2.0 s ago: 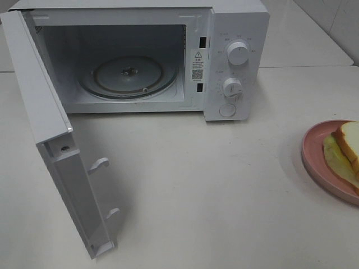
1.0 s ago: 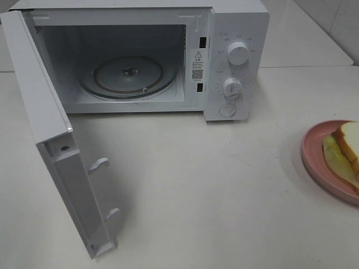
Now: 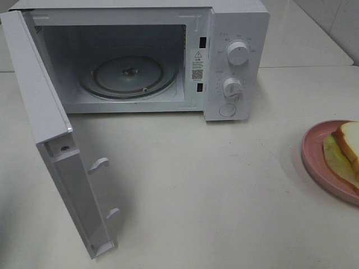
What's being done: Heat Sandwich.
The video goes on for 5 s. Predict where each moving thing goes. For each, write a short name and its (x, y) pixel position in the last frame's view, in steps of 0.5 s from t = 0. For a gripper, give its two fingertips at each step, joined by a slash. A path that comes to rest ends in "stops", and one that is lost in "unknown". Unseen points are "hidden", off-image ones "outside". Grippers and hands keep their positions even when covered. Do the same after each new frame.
white microwave door: (52, 127) (52, 127) (52, 127) (52, 127) (93, 108) (109, 88) (114, 76) (114, 70) (114, 68) stops
black robot gripper: outside outside outside (16, 94)/(28, 124) (59, 91)/(68, 125) (86, 74)/(103, 104) (119, 60)/(141, 88) (143, 50)/(166, 74) (161, 49)/(184, 72) (168, 51)/(192, 73) (152, 59)/(176, 82)

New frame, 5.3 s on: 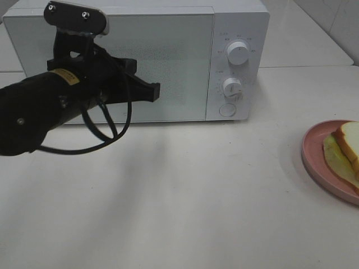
black robot gripper: (135, 66)/(159, 90) (121, 122)/(135, 126) (74, 136)/(90, 143) outside outside outside outside outside outside outside outside

